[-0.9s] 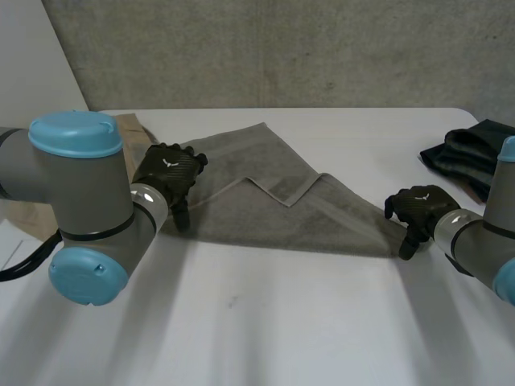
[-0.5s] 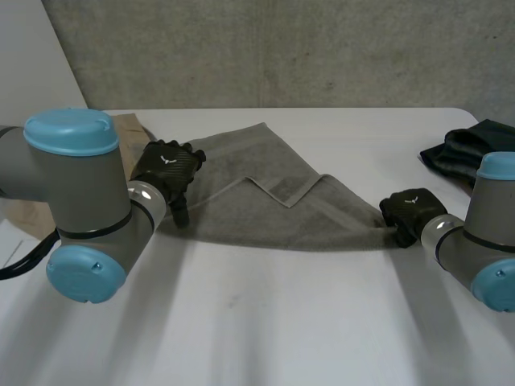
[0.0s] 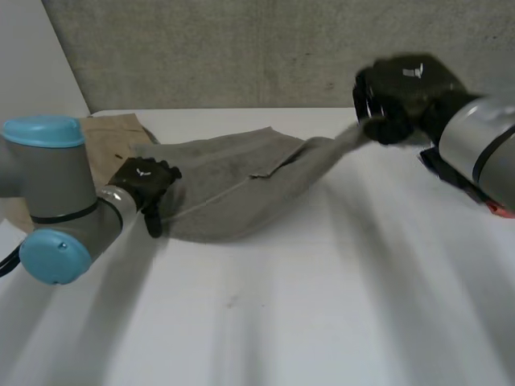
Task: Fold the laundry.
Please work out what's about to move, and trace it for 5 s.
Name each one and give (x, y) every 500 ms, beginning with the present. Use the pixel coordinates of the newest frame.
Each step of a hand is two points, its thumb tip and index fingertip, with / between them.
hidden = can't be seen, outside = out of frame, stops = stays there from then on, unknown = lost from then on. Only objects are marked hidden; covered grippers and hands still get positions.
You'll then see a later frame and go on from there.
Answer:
gray towel: (241, 177) (264, 202) (287, 227) (277, 192) (256, 115) (268, 177) (276, 215) stops
left robot hand: (155, 235)/(178, 175) (177, 192)/(199, 149) (199, 150)/(220, 122) (196, 118)/(217, 92) (171, 76)/(187, 53) (193, 191)/(216, 148) (201, 261)/(227, 204) (185, 262)/(211, 204) (172, 264)/(198, 205) (170, 267)/(194, 210) (167, 272)/(191, 215)
right robot hand: (371, 131)/(362, 119) (385, 190)/(358, 156) (399, 249)/(353, 193) (356, 183)/(328, 146) (349, 82)/(341, 61) (370, 181)/(351, 147) (382, 234)/(355, 196) (378, 221)/(352, 189) (375, 213)/(349, 188) (377, 218)/(352, 193) (383, 191)/(368, 175)

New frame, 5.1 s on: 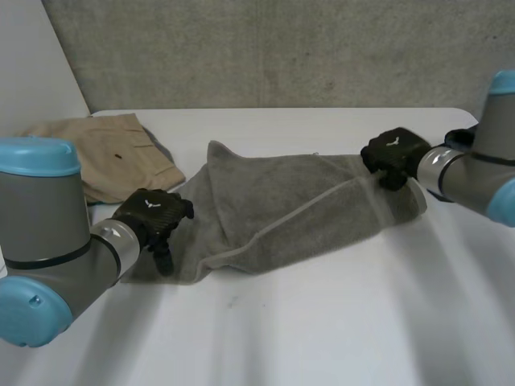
gray towel: (276, 212) (326, 173) (358, 164) (308, 218) (281, 221) (270, 222) (269, 223) (274, 204) (280, 180) stops
left robot hand: (166, 273)/(190, 216) (189, 283)/(210, 240) (149, 199)/(162, 179) (120, 144)/(137, 113) (152, 212)/(174, 162) (241, 317)/(275, 263) (252, 326)/(274, 266) (179, 236)/(192, 185) (92, 127)/(96, 90) (92, 142)/(98, 113) (115, 187)/(124, 165)
right robot hand: (384, 184)/(372, 170) (446, 88)/(442, 70) (488, 86)/(485, 68) (449, 145)/(434, 130) (430, 139)/(417, 121) (427, 170)/(414, 152) (426, 186)/(413, 168) outside outside outside outside

